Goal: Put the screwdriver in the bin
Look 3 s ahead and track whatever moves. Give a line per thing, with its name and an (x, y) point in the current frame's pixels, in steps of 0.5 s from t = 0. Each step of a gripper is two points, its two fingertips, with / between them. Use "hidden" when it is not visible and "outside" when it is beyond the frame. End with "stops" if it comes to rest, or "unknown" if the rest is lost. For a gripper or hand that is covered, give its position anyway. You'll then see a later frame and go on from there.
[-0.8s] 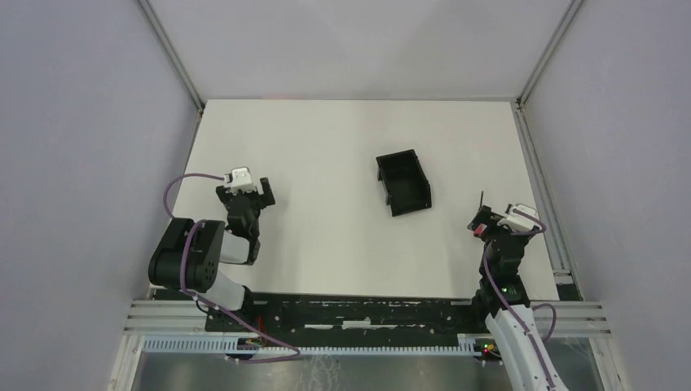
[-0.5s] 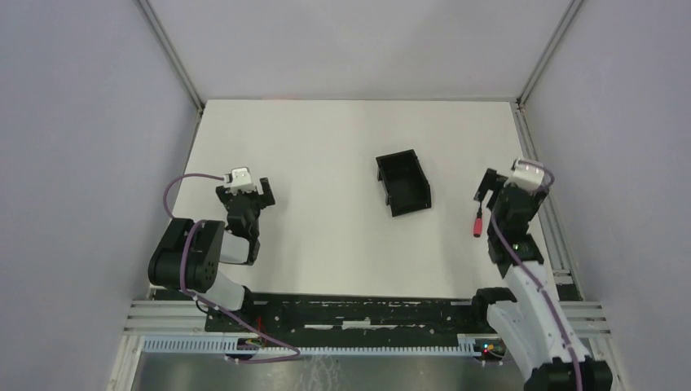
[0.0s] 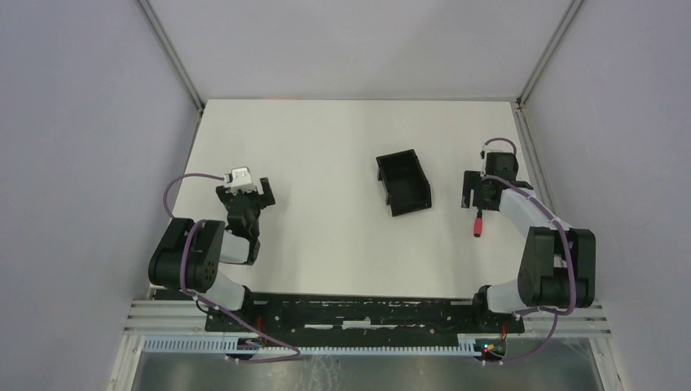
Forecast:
red-handled screwdriver: (479, 215) (479, 205) (460, 170) (427, 167) (407, 184) stops
right gripper: (464, 206)/(496, 208) (474, 203)/(485, 203) (457, 169)/(463, 168) (423, 166)/(429, 165) (397, 177)/(412, 174) (403, 167)/(430, 162) (435, 206)/(472, 205)

